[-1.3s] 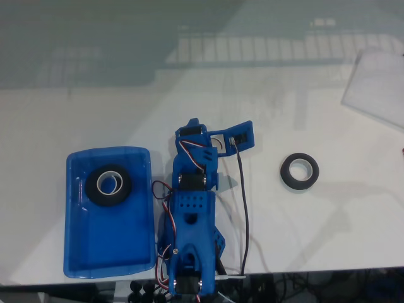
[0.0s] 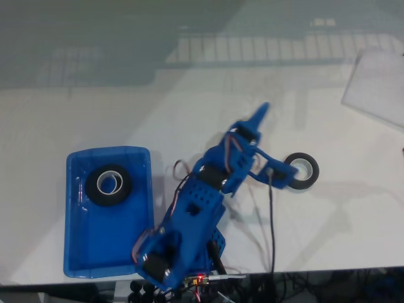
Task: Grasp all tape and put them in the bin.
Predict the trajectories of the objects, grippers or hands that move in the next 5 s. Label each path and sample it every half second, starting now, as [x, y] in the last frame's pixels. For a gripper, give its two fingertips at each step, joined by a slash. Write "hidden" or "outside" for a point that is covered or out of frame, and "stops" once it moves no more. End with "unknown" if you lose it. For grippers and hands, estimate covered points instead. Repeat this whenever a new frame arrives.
black tape roll: [299, 171] [299, 171] [299, 171] [299, 171] [299, 171] [299, 168] [299, 164] [284, 159] [214, 151] [143, 143] [98, 149]
gripper: [253, 128]/[269, 110] [276, 154]/[302, 141] [261, 169]/[284, 158] [270, 182]/[293, 175] [275, 183]/[297, 177] [274, 181]/[289, 176] [277, 180]/[280, 179] [285, 154]/[288, 152] [242, 98]/[244, 94] [143, 110]/[141, 107] [102, 161]/[99, 159]

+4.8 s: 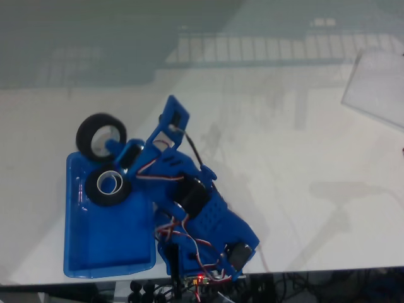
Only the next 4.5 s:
black tape roll: [101, 138] [93, 166] [86, 179] [81, 183] stops
gripper: [111, 145]/[108, 142] [101, 174]/[98, 173] [103, 186]/[100, 184] [105, 182]/[91, 173] [107, 152]/[93, 138] [188, 103]/[184, 92] [201, 119]/[201, 119] [201, 125]/[201, 125] stops

